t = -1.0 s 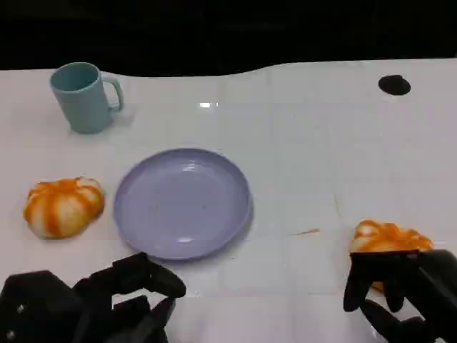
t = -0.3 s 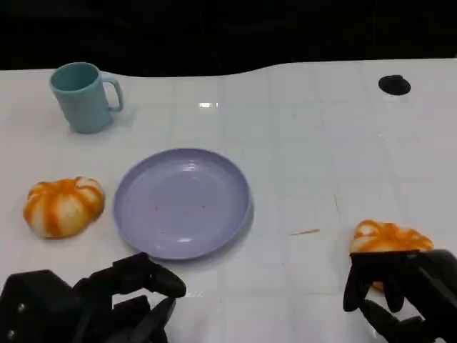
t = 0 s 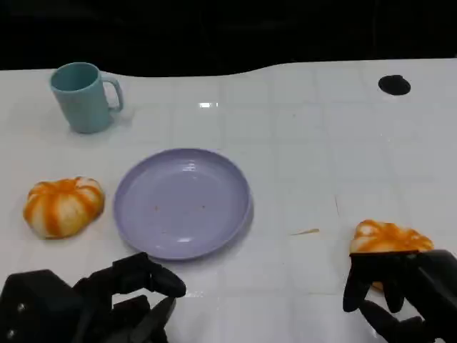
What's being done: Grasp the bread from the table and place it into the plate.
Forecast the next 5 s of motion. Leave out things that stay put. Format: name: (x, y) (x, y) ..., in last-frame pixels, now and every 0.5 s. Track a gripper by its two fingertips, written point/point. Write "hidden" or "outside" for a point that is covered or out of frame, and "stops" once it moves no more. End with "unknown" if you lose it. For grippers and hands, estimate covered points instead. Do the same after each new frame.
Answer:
orange-striped bread bun: (391, 256) (391, 256) (391, 256) (391, 256) (391, 256) (390, 255) (385, 246) (384, 234) (372, 222) (337, 205) (288, 197)
right gripper: (361, 303)/(348, 309) (359, 298)/(336, 292) (372, 297)/(337, 257) (384, 303)/(344, 237) (391, 305)/(350, 227) (387, 296)/(351, 230) (375, 276)/(351, 219) (368, 263)/(352, 214) (352, 250)/(340, 211) (319, 235)/(306, 198) (272, 227)/(257, 191)

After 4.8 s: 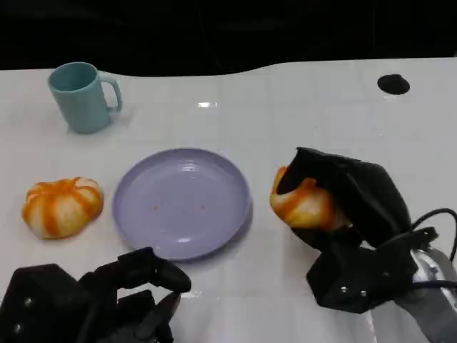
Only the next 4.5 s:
orange-striped bread bun: (309, 199) (256, 194) (231, 190) (210, 200) (204, 210) stops
left gripper: (179, 294)/(189, 287) (184, 300)/(193, 294) (186, 304)/(196, 297) (188, 307)/(198, 300) (187, 308)/(198, 301) (186, 305)/(196, 298) (184, 303)/(194, 296) (183, 301)/(193, 295) stops
right gripper: (293, 229)/(278, 191) (242, 225)/(226, 190) (218, 216)/(199, 178) (198, 210)/(181, 156) (195, 210)/(177, 145) (210, 218)/(191, 159) (258, 235)/(239, 199) (315, 255)/(295, 247) (352, 280)/(332, 287) (368, 299)/(349, 308)

